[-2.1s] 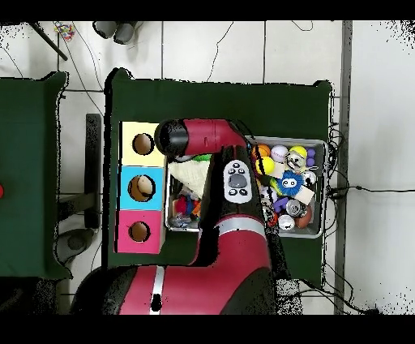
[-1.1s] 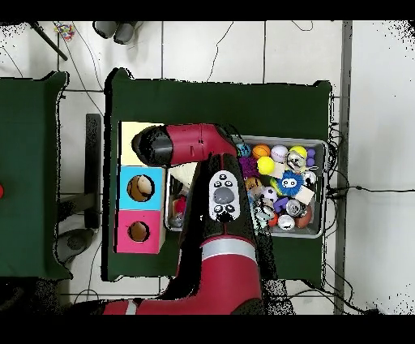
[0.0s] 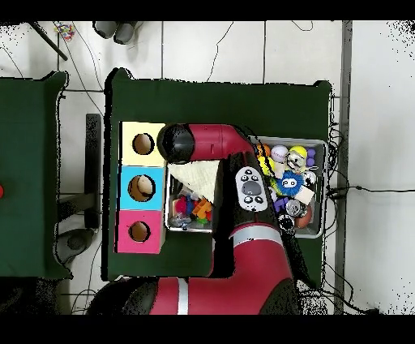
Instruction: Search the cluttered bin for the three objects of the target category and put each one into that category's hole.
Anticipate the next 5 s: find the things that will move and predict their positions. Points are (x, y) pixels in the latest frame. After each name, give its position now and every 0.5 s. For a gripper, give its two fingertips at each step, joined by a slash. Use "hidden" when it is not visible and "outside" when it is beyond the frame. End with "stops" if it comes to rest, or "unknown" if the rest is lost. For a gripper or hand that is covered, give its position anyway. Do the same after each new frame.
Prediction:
gripper: (182, 137)/(194, 135) (180, 139)/(192, 138) (177, 145)/(190, 143) (165, 147)/(179, 144) (163, 163)/(177, 160) (180, 183)/(194, 181) (183, 209)/(197, 207) (168, 221)/(182, 218) (166, 224)/(180, 221) stops

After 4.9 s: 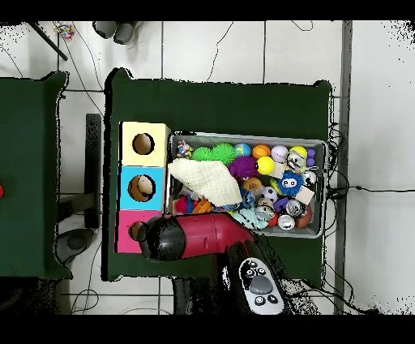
gripper: (167, 225)/(180, 222) (169, 223)/(182, 220) (169, 221)/(182, 218) (169, 217)/(182, 214) (170, 210)/(183, 208) (171, 210)/(184, 208) (174, 202)/(186, 200) (178, 195)/(191, 194) (184, 190)/(196, 189) (190, 187)/(203, 186) (185, 191)/(197, 188)

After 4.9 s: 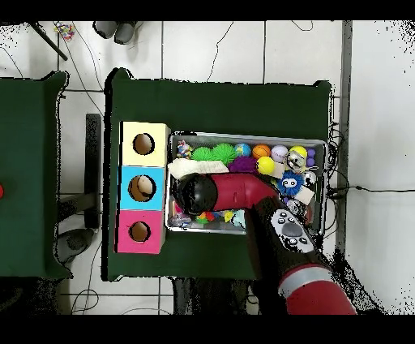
gripper: (187, 189)/(199, 187) (180, 191)/(191, 188) (182, 188)/(194, 185) (191, 180)/(203, 178) (191, 176)/(204, 174) (177, 176)/(190, 173) (174, 176)/(187, 173) (187, 175)/(199, 173) (186, 180)/(198, 178) (181, 190)/(193, 187) (184, 188)/(195, 186)

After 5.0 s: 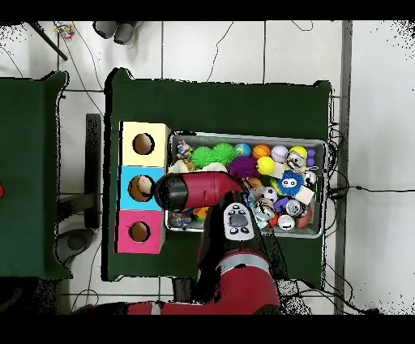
gripper: (184, 188)/(195, 186) (196, 185)/(208, 184) (192, 180)/(206, 178) (177, 174)/(191, 173) (176, 172)/(190, 170) (178, 164)/(192, 163) (177, 158)/(191, 156) (177, 159)/(189, 157) (186, 158)/(198, 157) (190, 163)/(202, 163) (187, 163)/(198, 161)

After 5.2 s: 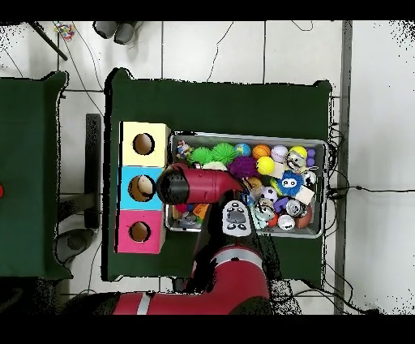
green spiky ball: (202, 157) (199, 160) (197, 162) (195, 163) (187, 169) (175, 179) (179, 185) (200, 175) (213, 176) (215, 176) (212, 173)
tan plush toy: (184, 167) (183, 172) (183, 174) (180, 175) (171, 178) (160, 183) (166, 186) (192, 178) (203, 178) stops
multicolored toy: (184, 151) (184, 151) (184, 151) (185, 152) (187, 155) (191, 159) stops
gripper: (185, 166)/(197, 164) (187, 177)/(195, 176) (193, 179)/(194, 179) (191, 180)/(193, 180) (177, 184)/(178, 184) (166, 188)/(167, 188) (173, 192)/(174, 192) (202, 184)/(203, 185) (213, 186)/(214, 186) (213, 183)/(214, 183) (210, 180)/(211, 180)

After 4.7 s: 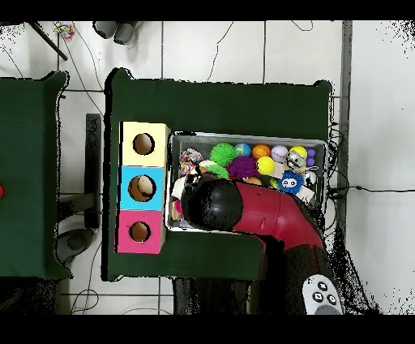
green spiky ball: (215, 175) (209, 171) (207, 172) (203, 172) (202, 172) (212, 173) (210, 173) (209, 173) (209, 174) hidden (211, 182)
tan plush toy: (205, 177) (200, 175) (196, 175) (191, 175) (191, 174) (201, 173) (196, 150) (203, 146) (207, 147) (207, 147) hidden
gripper: (212, 181)/(213, 181) (208, 180)/(210, 180) (203, 181)/(205, 181) (197, 181)/(199, 181) (198, 181)/(200, 181) (209, 180)/(211, 181) (208, 179)/(223, 180) (208, 177)/(223, 178) (209, 175)/(224, 175) (207, 170)/(222, 170) (201, 160)/(215, 159)

